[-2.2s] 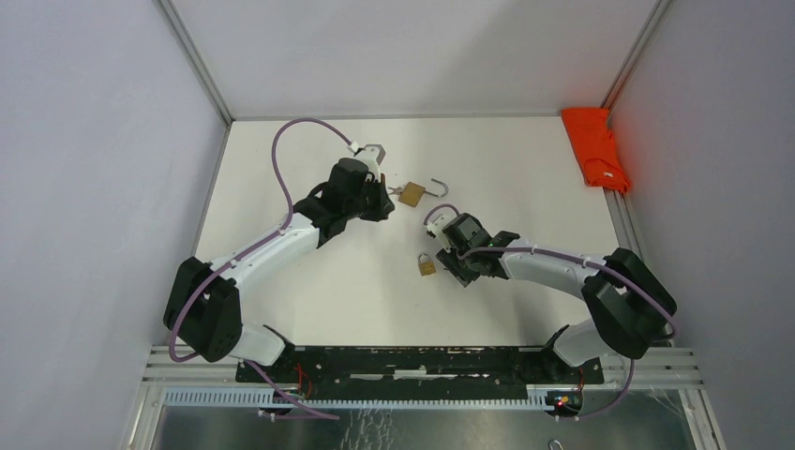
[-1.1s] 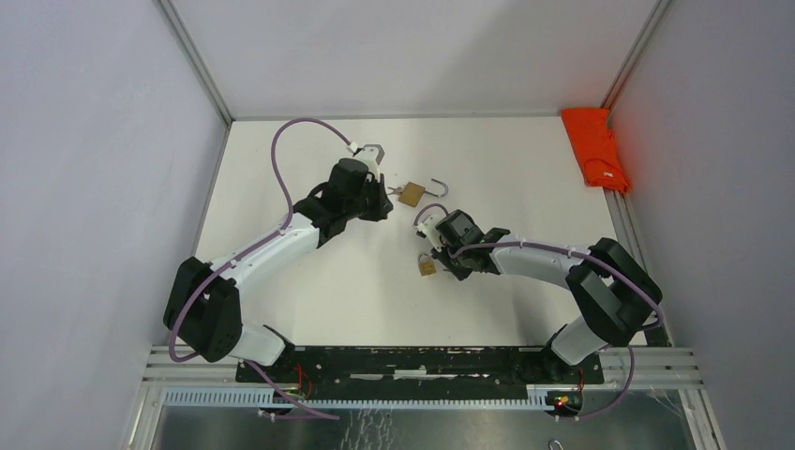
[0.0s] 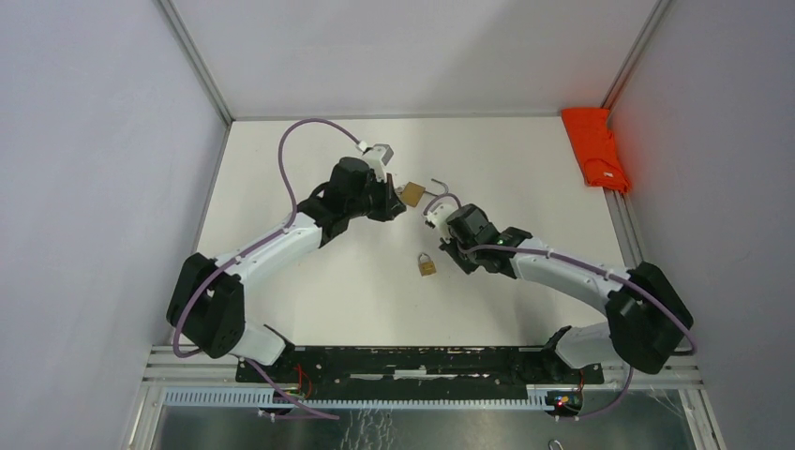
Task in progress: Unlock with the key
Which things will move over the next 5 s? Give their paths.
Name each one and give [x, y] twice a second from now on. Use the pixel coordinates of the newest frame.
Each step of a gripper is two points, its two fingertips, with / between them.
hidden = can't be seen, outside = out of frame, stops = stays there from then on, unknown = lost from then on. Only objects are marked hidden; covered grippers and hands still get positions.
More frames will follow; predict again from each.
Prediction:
small silver key: [442, 250] [445, 242] [447, 235] [449, 225] [450, 210] [441, 201] [424, 212] [423, 240] [421, 258] [411, 259] [400, 261]
robot's left gripper: [405, 208]/[405, 208] [440, 214]/[440, 214] [450, 221]/[450, 221] [448, 223]/[448, 223] [452, 117]/[452, 117] [391, 180]/[391, 180] [426, 244]/[426, 244] [409, 258]/[407, 262] [410, 260]/[401, 272] stops
robot's right gripper: [461, 257]/[461, 257] [457, 226]/[457, 226] [449, 225]/[449, 225] [447, 214]/[447, 214] [451, 203]/[451, 203] [440, 194]/[440, 194] [419, 204]/[419, 204] [426, 236]/[426, 236] [425, 253]/[425, 253] [412, 254]/[412, 254] [399, 254]/[399, 254]

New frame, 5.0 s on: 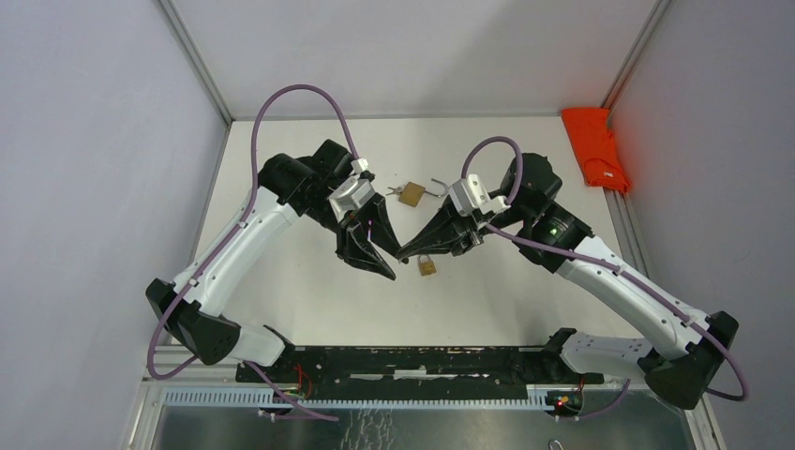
small silver key: [399, 261] [399, 261] [400, 262] [404, 267] [406, 269] [406, 239] [405, 194] [403, 151] [399, 131] [397, 168] [395, 205]
robot's left gripper: [407, 263]/[396, 276] [401, 269]/[398, 273] [400, 271]/[400, 271] [399, 269]/[399, 269] [399, 267]/[399, 267] [402, 246]/[402, 246] [399, 192]/[399, 192] [426, 120]/[426, 120] [393, 139]/[393, 139] [381, 200]/[381, 200] [390, 204]/[390, 204]
robot's right gripper: [399, 254]/[399, 254] [398, 254]/[398, 254] [401, 255]/[401, 255] [409, 262]/[409, 262] [412, 268]/[410, 264] [413, 248]/[415, 220] [428, 212]/[440, 187] [429, 207]/[442, 183] [438, 190]/[448, 178] [422, 188]/[432, 177] [416, 206]/[418, 200]

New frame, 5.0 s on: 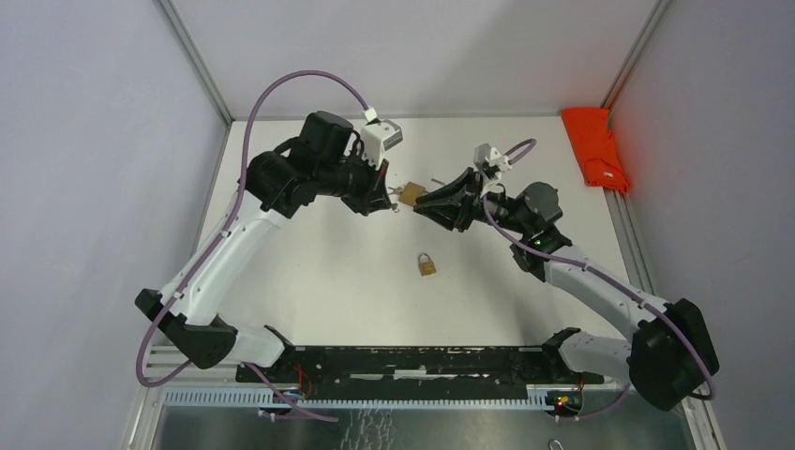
small silver key: [395, 208] [398, 209] [401, 211] [404, 213] [403, 214] [402, 217] [403, 215] [404, 210] [410, 201] [451, 193] [478, 210]
robot's left gripper: [390, 205]/[390, 205] [397, 210]/[397, 210] [398, 210]/[398, 210] [399, 209]/[399, 209] [399, 210]/[399, 210] [400, 210]/[400, 210] [401, 208]/[401, 208] [402, 207]/[402, 207] [385, 198]/[393, 210] [394, 209]/[401, 214] [407, 242]/[417, 248]
robot's right gripper: [415, 206]/[416, 200] [408, 208]/[408, 201] [410, 207]/[408, 201] [405, 204]/[404, 199] [402, 208]/[401, 205] [399, 214]/[399, 214] [401, 211]/[401, 211] [404, 207]/[404, 207] [409, 199]/[409, 199] [456, 190]/[456, 190] [484, 216]/[484, 216]

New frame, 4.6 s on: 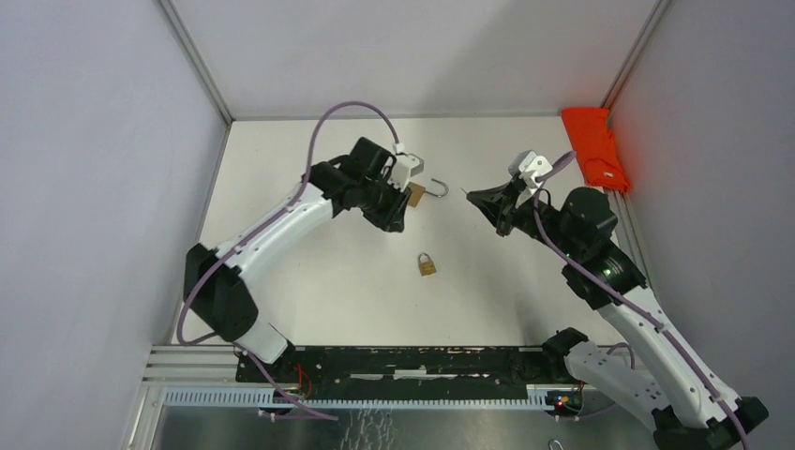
small silver key: [465, 191] [483, 217] [484, 220] [488, 220] [490, 220] [491, 220] [488, 220] stops
robot's left gripper: [397, 225]/[403, 230] [408, 249]/[419, 257] [421, 264]/[423, 265] [419, 255]/[427, 261] [429, 251]/[436, 256] [429, 251]/[436, 256] [412, 251]/[418, 256] [400, 256]/[407, 260] [392, 252]/[405, 261] [401, 254]/[418, 268] [404, 259]/[420, 274]
robot's right gripper: [469, 193]/[469, 193] [486, 218]/[486, 218] [488, 221]/[488, 221] [491, 221]/[491, 221] [492, 221]/[492, 221] [493, 221]/[493, 221] [491, 221]/[491, 221] stops

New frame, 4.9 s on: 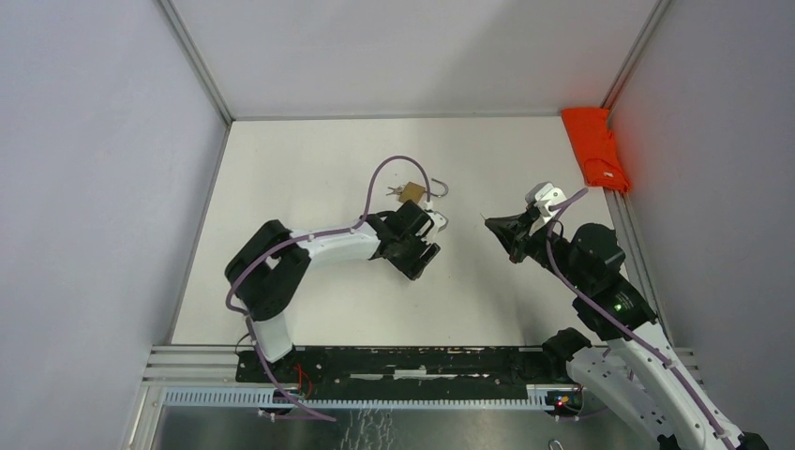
small silver key: [483, 219] [482, 219] [481, 219] [479, 221] [457, 239] [438, 264] hidden hidden hidden hidden hidden
small brass padlock: hidden [409, 264] [409, 265] [405, 268] [404, 254] [391, 276] hidden hidden hidden hidden hidden
robot's left gripper: [403, 260]/[419, 275] [408, 256]/[422, 269] [411, 259]/[420, 268] [408, 266]/[413, 271] [403, 243]/[408, 251] [387, 274]/[389, 284] stops
robot's right gripper: [486, 220]/[486, 220] [485, 220]/[485, 220] [483, 221]/[483, 221] [482, 223]/[482, 223] [464, 237]/[464, 237] [440, 267]/[440, 267] [423, 287]/[423, 287] [409, 287]/[409, 287] stops

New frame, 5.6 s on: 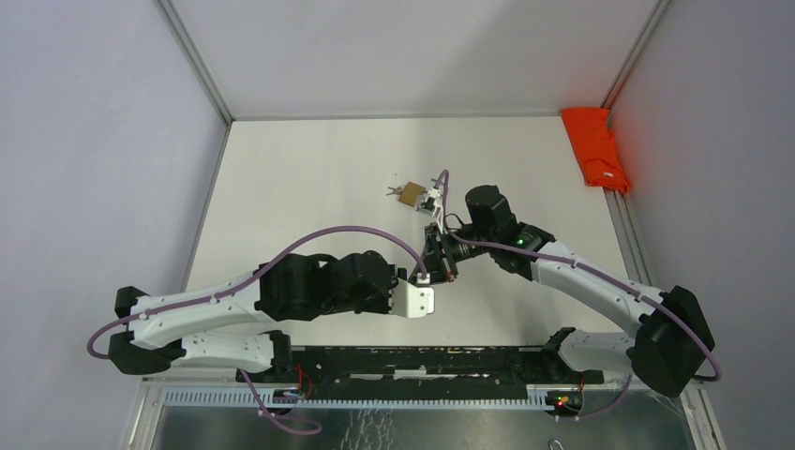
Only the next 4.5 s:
robot's right gripper: [408, 285]/[408, 285] [406, 284]/[406, 284] [406, 281]/[406, 281] [409, 278]/[409, 278] [408, 277]/[408, 277] [406, 276]/[406, 276] [420, 263]/[420, 263] [418, 255]/[418, 255] [414, 255]/[414, 255] [410, 261]/[410, 261]

